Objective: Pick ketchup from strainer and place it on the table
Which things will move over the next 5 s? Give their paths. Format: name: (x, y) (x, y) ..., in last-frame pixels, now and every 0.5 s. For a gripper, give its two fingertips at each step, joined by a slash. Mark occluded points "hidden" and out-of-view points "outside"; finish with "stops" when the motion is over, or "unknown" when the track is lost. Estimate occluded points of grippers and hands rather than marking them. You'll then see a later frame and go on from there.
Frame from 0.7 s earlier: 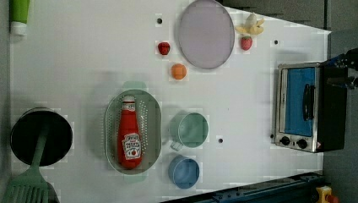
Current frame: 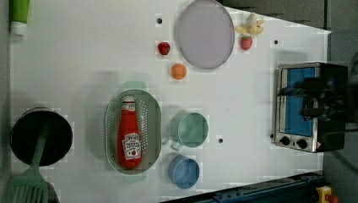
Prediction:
red ketchup bottle: (130, 135) (130, 135) (130, 135) (130, 135) (130, 135) (129, 134) (140, 130) (160, 124) (213, 100) (270, 73) (255, 86)
black robot gripper: (278, 92)/(300, 113) (204, 126)/(218, 139) (143, 151)/(154, 158) (127, 149)/(143, 152) (121, 144)/(140, 146) (119, 144)/(138, 144) (130, 140)/(149, 141) (149, 136)/(169, 138) (203, 109)/(221, 113) (261, 79)/(277, 86) (249, 89)/(263, 97)

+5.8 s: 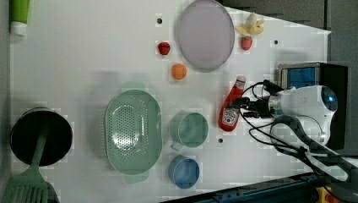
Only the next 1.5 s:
black robot gripper: (231, 103)/(242, 114) (256, 91)/(273, 105) (292, 71)/(311, 93) outside

